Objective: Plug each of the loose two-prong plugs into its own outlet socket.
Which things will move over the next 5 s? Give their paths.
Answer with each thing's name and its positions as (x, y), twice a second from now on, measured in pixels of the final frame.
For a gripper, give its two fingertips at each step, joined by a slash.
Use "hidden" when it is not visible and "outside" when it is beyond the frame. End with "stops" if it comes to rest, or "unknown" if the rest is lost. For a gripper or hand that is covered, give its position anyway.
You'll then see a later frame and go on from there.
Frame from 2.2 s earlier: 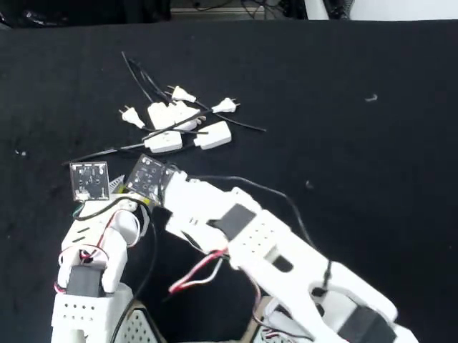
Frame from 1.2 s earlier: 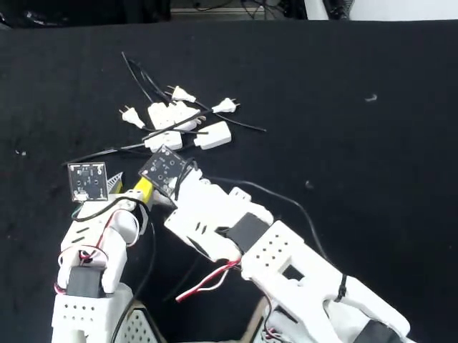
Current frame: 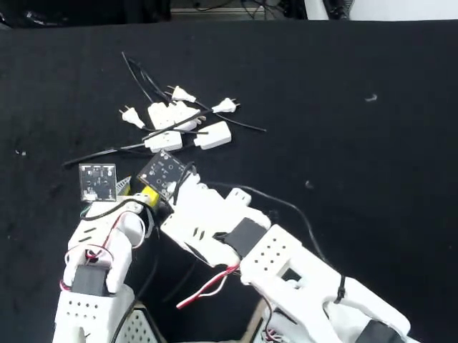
white two-prong plug with black cord: (150, 207) (153, 206) (157, 205) (160, 205) (160, 205) (161, 205) (161, 205) (162, 204) (213, 177) (237, 190) (242, 186)
left gripper: (132, 177)/(160, 179) (128, 177)/(155, 177) (120, 177)/(147, 174) (113, 177)/(139, 171) (121, 176)/(147, 173) (126, 175)/(152, 173) (127, 174)/(153, 173) (127, 174)/(153, 172) (116, 177)/(142, 173) (116, 177)/(142, 173) (127, 180)/(154, 180)
right gripper: (148, 212)/(154, 202) (152, 211)/(157, 201) (155, 211)/(161, 201) (159, 211)/(165, 201) (159, 211)/(165, 201) (159, 211)/(166, 201) (160, 211)/(167, 201) (160, 210)/(167, 200) (211, 182)/(219, 173) (233, 194)/(243, 186) (238, 189)/(247, 183)

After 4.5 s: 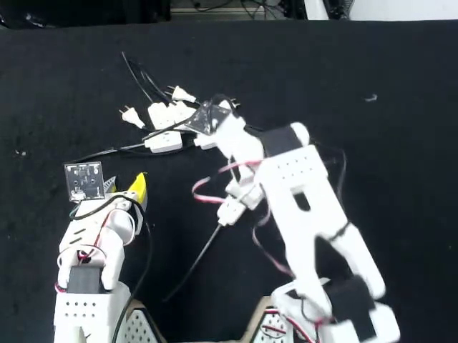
white outlet socket with black cord: (231, 209) (231, 209) (231, 209) (231, 209) (231, 209) (231, 209) (231, 211) (225, 217) (221, 219) (216, 222) (212, 225)
white two-prong plug with black cord: (237, 190) (242, 186) (246, 183) (249, 189) (246, 188) (244, 188) (243, 191) (237, 199) (230, 204) (223, 210) (217, 214)
left gripper: (116, 177)/(142, 173) (127, 180)/(154, 180) (137, 184)/(163, 185) stops
right gripper: (233, 194)/(243, 186) (238, 189)/(247, 183) (242, 187)/(252, 181) (245, 191)/(255, 185) (242, 191)/(252, 184) (239, 191)/(249, 184) (238, 193)/(248, 186) (233, 201)/(243, 194) (225, 206)/(235, 199) (219, 212)/(229, 205) (213, 216)/(223, 208)

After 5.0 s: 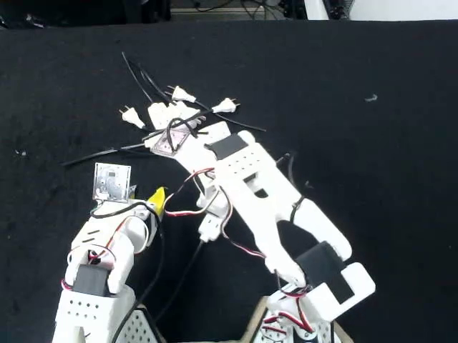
white outlet socket with black cord: (212, 225) (212, 225) (212, 225) (212, 225) (212, 224) (212, 198) (218, 194) (264, 166) (320, 130) (366, 102) (377, 104)
white two-prong plug with black cord: (217, 214) (217, 215) (217, 215) (218, 215) (218, 214) (221, 195) (228, 191) (273, 164) (328, 131) (374, 104) (386, 105)
left gripper: (137, 185)/(163, 187) (117, 186)/(144, 184) (97, 188)/(124, 181) (77, 190)/(101, 178) (56, 193)/(79, 176) (52, 194)/(74, 175) stops
right gripper: (213, 216)/(223, 208) (217, 221)/(219, 206) (220, 225)/(217, 205) (220, 222)/(216, 207) (221, 220)/(216, 209) (221, 201)/(222, 189) (226, 197)/(229, 186) (270, 168)/(276, 161) (324, 132)/(332, 129) (369, 103)/(380, 105) (380, 104)/(391, 106)

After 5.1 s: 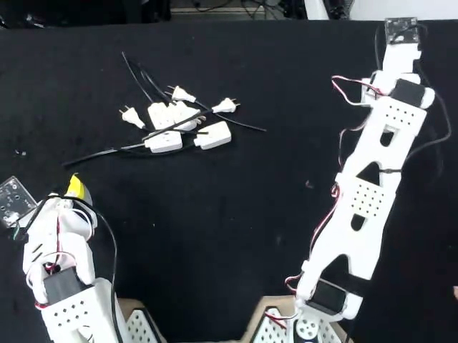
white outlet socket with black cord: (210, 136) (210, 136) (210, 136) (210, 136) (210, 136) (210, 136) (212, 142) (215, 155) (205, 185) (196, 211) (200, 218)
right gripper: (382, 104)/(394, 106) (344, 83)/(360, 83) (306, 61)/(326, 60) (269, 55)/(291, 50) (231, 106)/(249, 93) (209, 144)/(219, 121) (212, 152)/(217, 130) (216, 166)/(221, 143) (206, 195)/(211, 173) (198, 222)/(204, 199) (188, 207)/(194, 184)

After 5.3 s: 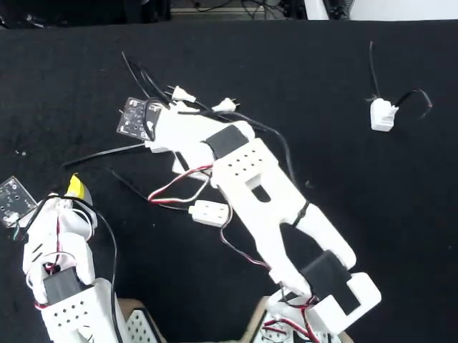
white two-prong plug with black cord: (135, 119) hidden hidden (144, 122) (192, 133) (225, 143) (219, 150) (218, 161) (228, 164) (249, 168) (253, 204)
white two-prong plug with black cord: (222, 108) (222, 108) (222, 108) (222, 107) (225, 121) (227, 132) stops
right gripper: (174, 169)/(180, 149) (162, 161)/(167, 143) (142, 137)/(148, 121) (140, 128)/(146, 117) (188, 138)/(195, 128) (222, 148)/(229, 139) (216, 155)/(223, 146) (214, 166)/(222, 157) (225, 168)/(232, 160) (245, 173)/(253, 164) (250, 205)/(260, 196)

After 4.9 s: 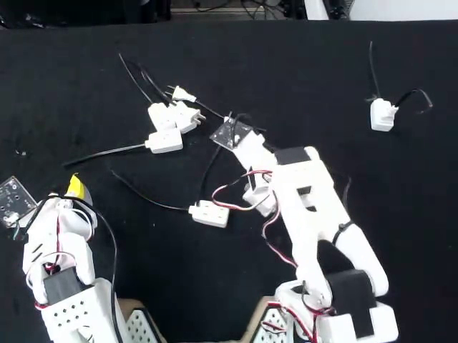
white two-prong plug with black cord: (253, 202) (256, 212) (250, 210) (242, 214) (241, 220) (239, 222) (236, 229) (237, 228) (237, 223) hidden (170, 197)
left gripper: (52, 194)/(74, 175) (52, 194)/(74, 175) (52, 194)/(74, 175) (52, 194)/(74, 175) (52, 194)/(74, 175) (52, 194)/(74, 175) (52, 194)/(74, 175) (52, 194)/(74, 175) (54, 193)/(76, 174) (66, 189)/(89, 173) (83, 186)/(109, 174)
right gripper: (249, 205)/(257, 197) (256, 205)/(272, 194) (246, 210)/(260, 199) (238, 218)/(247, 209) (237, 223)/(246, 214) (235, 226)/(244, 216) (232, 233)/(241, 224) (233, 232)/(241, 223) (232, 223)/(241, 214) (217, 206)/(224, 196) (168, 202)/(175, 192)

